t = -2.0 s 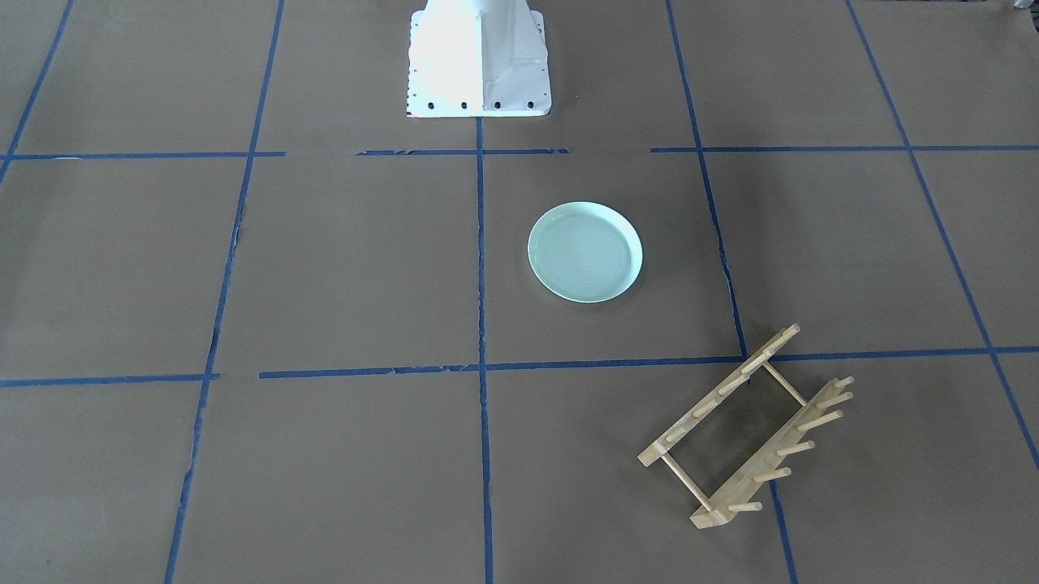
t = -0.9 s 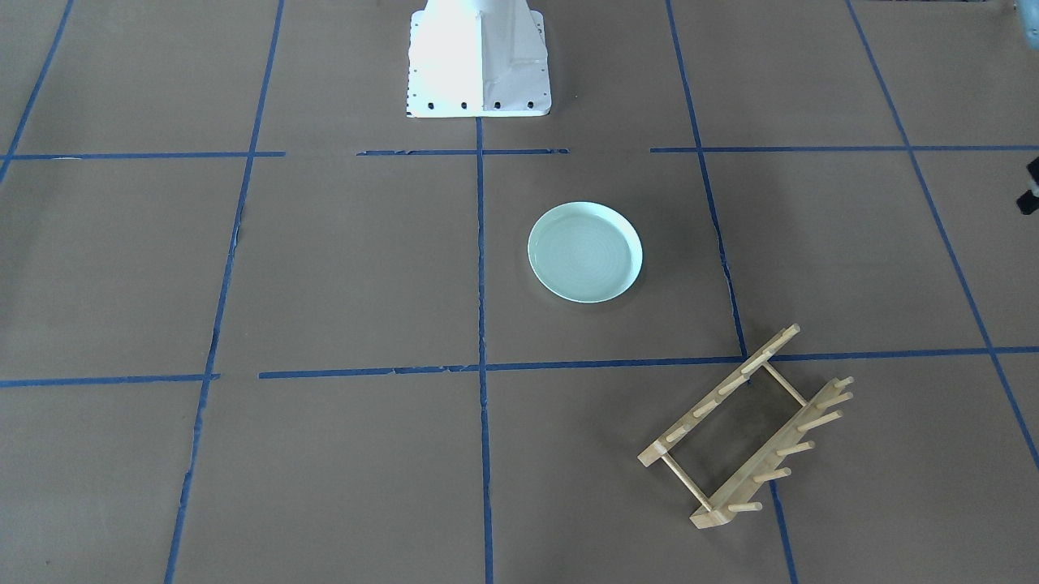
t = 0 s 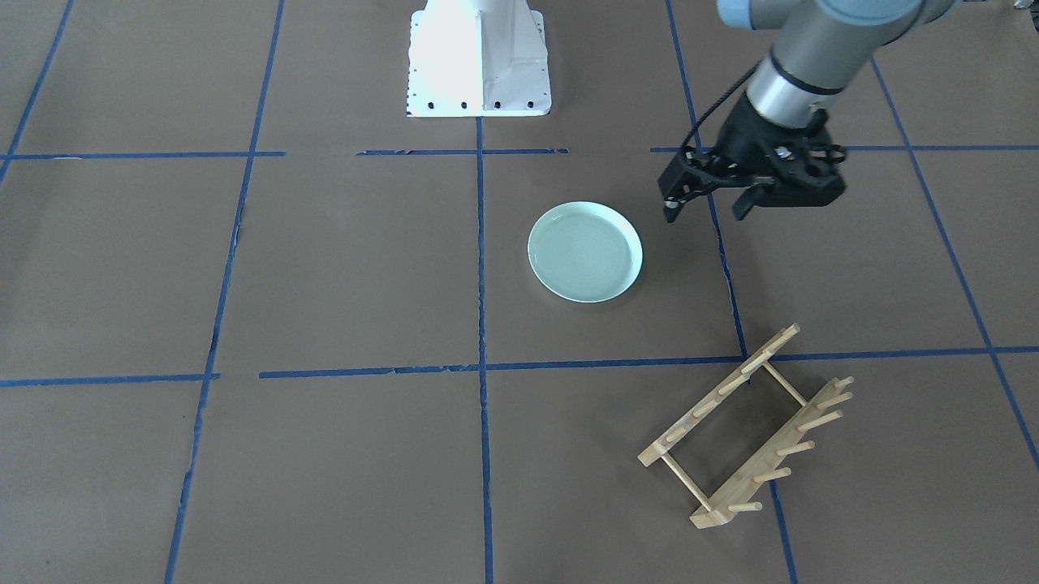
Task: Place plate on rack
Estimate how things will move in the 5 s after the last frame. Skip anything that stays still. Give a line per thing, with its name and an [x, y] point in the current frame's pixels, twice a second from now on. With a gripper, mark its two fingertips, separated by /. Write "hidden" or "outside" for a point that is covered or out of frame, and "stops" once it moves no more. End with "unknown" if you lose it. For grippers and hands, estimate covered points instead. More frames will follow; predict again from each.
pale green plate: [584, 251] [584, 251] [584, 251] [584, 251] [585, 251] [587, 251] [590, 249] [628, 234] [665, 219] [714, 212] [764, 205]
robot's left gripper: [679, 218]/[618, 222] [602, 224]/[546, 232] [573, 234]/[520, 243] [565, 245]/[515, 253] [563, 255]/[516, 262] [555, 259]/[522, 264] [538, 261]/[536, 261] [551, 247]/[549, 248] [616, 214]/[615, 214] [735, 160]/[733, 160] [776, 131]/[775, 130]

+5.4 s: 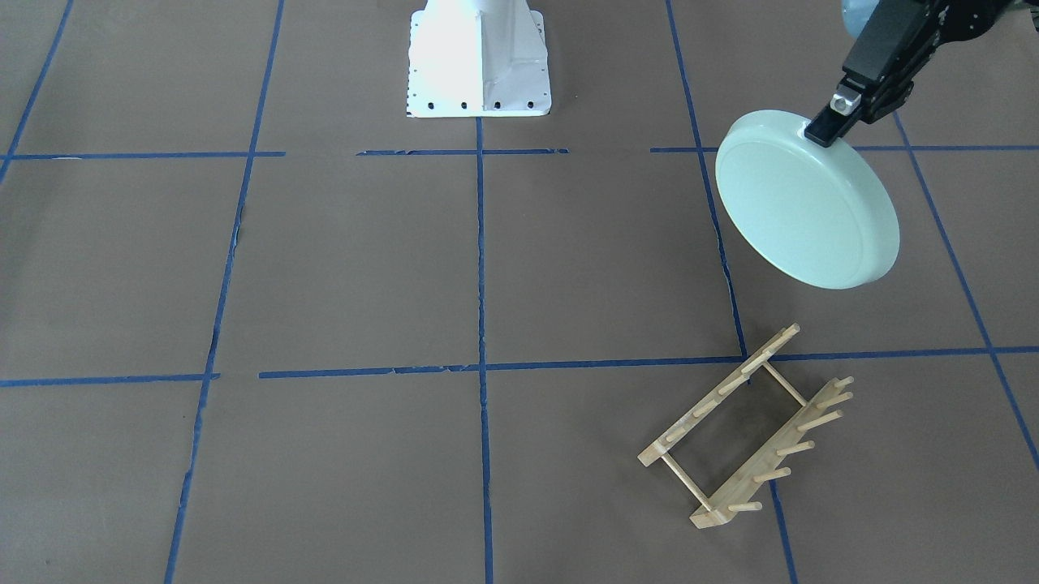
pale green plate: [807, 200] [830, 293] [847, 379] [807, 405] [776, 429] [777, 438] [775, 445] [768, 446] [759, 447] [750, 451] [741, 454]
robot's left gripper: [814, 145]/[814, 144] [863, 227]/[864, 225] [869, 341]/[870, 341] [809, 392]/[810, 391] [787, 399]/[787, 399] [788, 413]/[788, 413] [783, 424]/[783, 424] [780, 430]/[780, 430] [767, 427]/[767, 427] [769, 431]/[768, 430] [779, 424]/[776, 418]

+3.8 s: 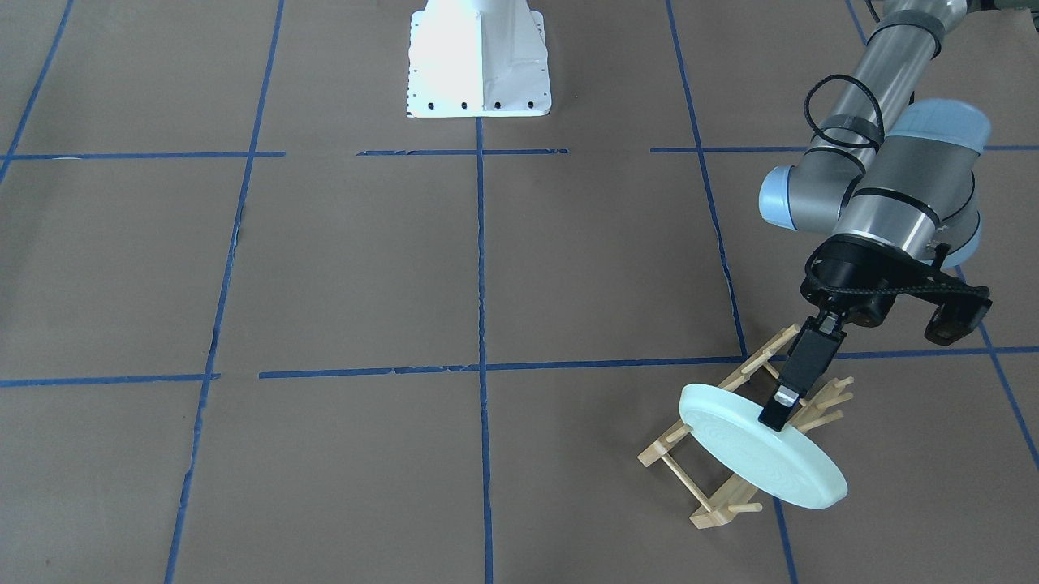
pale green plate: [763, 446] [754, 449] [745, 453] [735, 456] stops
robot's left gripper: [769, 427]/[769, 427] [768, 430]/[768, 430] [774, 430]/[771, 426] [780, 424]/[776, 418] [787, 426]/[777, 417] [850, 412]/[808, 393] [949, 364]/[887, 349] outside/[976, 312] outside outside outside

